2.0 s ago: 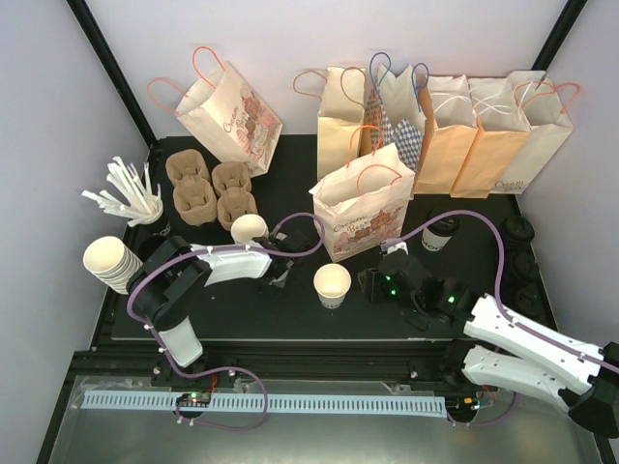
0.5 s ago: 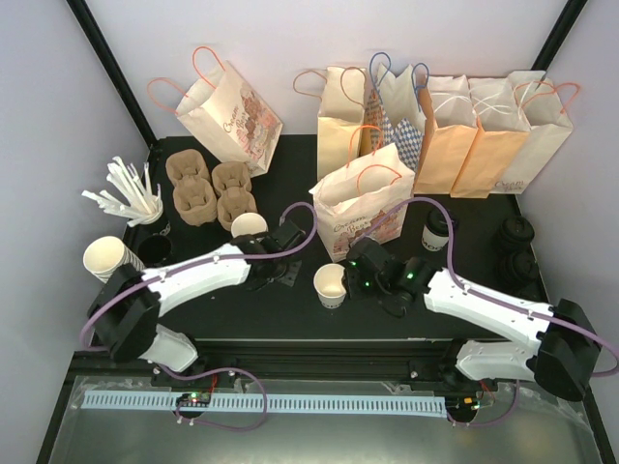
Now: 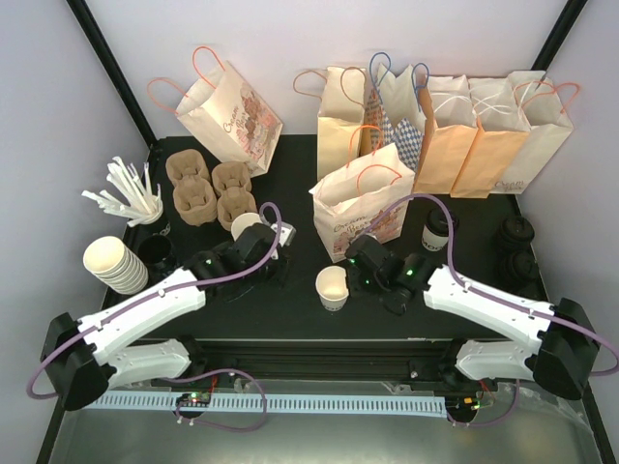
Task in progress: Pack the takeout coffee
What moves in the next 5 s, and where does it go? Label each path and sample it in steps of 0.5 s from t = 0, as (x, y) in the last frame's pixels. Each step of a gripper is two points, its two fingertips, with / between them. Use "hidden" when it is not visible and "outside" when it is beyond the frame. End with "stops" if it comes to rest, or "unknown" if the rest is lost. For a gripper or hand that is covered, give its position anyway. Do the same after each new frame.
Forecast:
white paper cup: (333, 288) (333, 288) (333, 288) (338, 285) (344, 281) (350, 280) stops
left gripper: (283, 284)/(287, 269) (291, 289)/(302, 271) (295, 295)/(307, 276) (297, 293)/(309, 276) (299, 291)/(311, 276) (300, 291)/(311, 278) (298, 293)/(309, 281) (294, 297)/(306, 285) (295, 299)/(306, 287) stops
right gripper: (351, 294)/(345, 279) (352, 293)/(347, 278) (347, 295)/(342, 280) (351, 291)/(345, 276) (355, 288)/(349, 272) (366, 279)/(362, 261) (424, 273)/(419, 256) (501, 272)/(494, 257) (503, 278)/(497, 263) stops

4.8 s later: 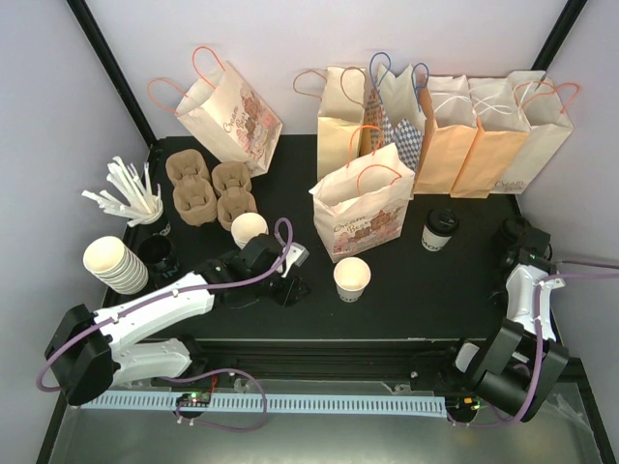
black plastic lid: hidden hidden hidden hidden (522, 265) (522, 265) (522, 265) (522, 265) (521, 263) (520, 261) (510, 242)
right gripper: (505, 280)/(501, 265) (505, 279)/(501, 264) (504, 276)/(501, 260) (504, 276)/(501, 260) (504, 275)/(501, 259) (503, 272)/(500, 256) (503, 273)/(500, 257) (503, 273)/(501, 257) (503, 273)/(501, 257) (503, 273)/(501, 256) (499, 254)/(492, 239)

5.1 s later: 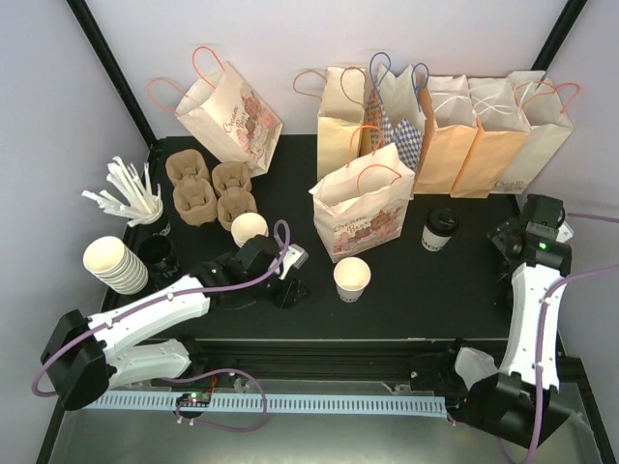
black plastic lid: (508, 238) (442, 220) (402, 242) (386, 253) (370, 263) (357, 269) (354, 273) (363, 278) (391, 292) (421, 307) (423, 307)
left gripper: (298, 302)/(309, 292) (298, 302)/(309, 292) (300, 300)/(310, 289) (302, 294)/(312, 283) (304, 287)/(313, 277) (308, 282)/(316, 273) stops
right gripper: (498, 249)/(489, 235) (438, 235)/(437, 220) (401, 261)/(397, 241) (385, 273)/(379, 254) (369, 284)/(361, 266) (355, 293)/(346, 274) (348, 297)/(340, 276) (344, 303)/(334, 279) (341, 305)/(331, 280) (349, 301)/(340, 277) (375, 307)/(362, 284)

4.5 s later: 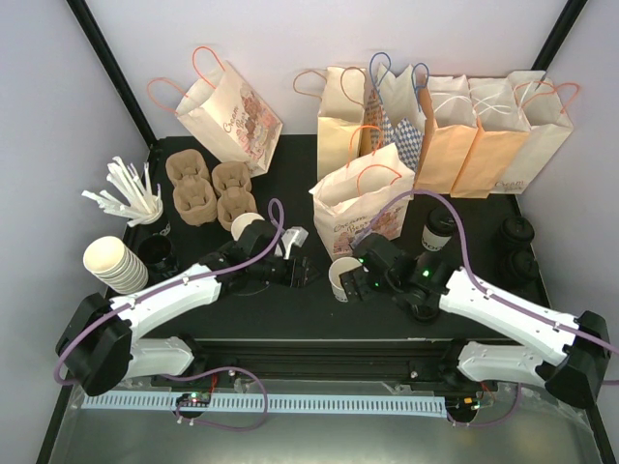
black plastic lid: (423, 307) (423, 307) (423, 307) (423, 307) (423, 307) (420, 302) (403, 282) (368, 267) (352, 269) (347, 271) (345, 272)
right gripper: (349, 301)/(340, 276) (376, 307)/(364, 284) (403, 314)/(387, 292) (426, 320)/(406, 298) (427, 320)/(407, 298) (421, 312)/(406, 294) (402, 292)/(392, 275) (364, 276)/(358, 258) (344, 279)/(337, 259) (338, 280)/(330, 260) (334, 282)/(326, 262)

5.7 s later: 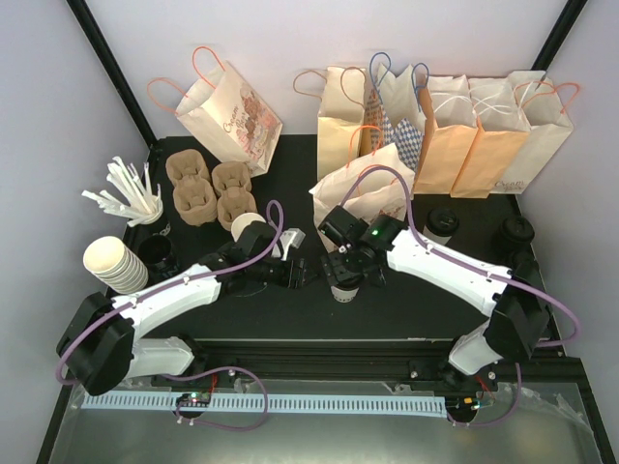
left gripper: (311, 283)/(319, 274) (310, 285)/(316, 276) (313, 287)/(320, 277) (318, 286)/(323, 276) (320, 286)/(327, 276) (322, 286)/(328, 276) (323, 285)/(329, 276) (324, 284)/(331, 275) (326, 283)/(332, 274) (324, 280)/(329, 270) (323, 278)/(329, 268)
right gripper: (332, 284)/(324, 263) (334, 282)/(329, 261) (359, 277)/(357, 253) (356, 276)/(352, 254) (358, 281)/(354, 257) (359, 287)/(355, 263) (361, 289)/(356, 264) (361, 289)/(357, 264) (362, 290)/(359, 265) (371, 284)/(368, 260) (382, 279)/(378, 257)

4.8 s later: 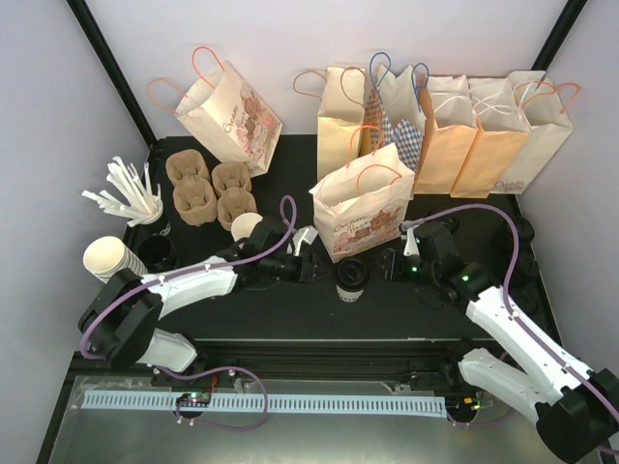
left gripper: (323, 277)/(329, 268) (324, 279)/(330, 269) (327, 280)/(333, 270) (330, 281)/(336, 271) (335, 284)/(340, 274) (341, 287)/(345, 277) (331, 280)/(334, 269) (326, 275)/(330, 264) (327, 274)/(332, 264) (329, 276)/(334, 267) (333, 284)/(338, 275)
right gripper: (383, 277)/(379, 255) (379, 281)/(377, 259) (378, 281)/(376, 259) (380, 280)/(378, 258) (377, 275)/(376, 254) (373, 268)/(372, 248) (378, 269)/(378, 248) (379, 273)/(378, 252) (377, 275)/(375, 253) (374, 269)/(373, 248) (369, 260)/(367, 241)

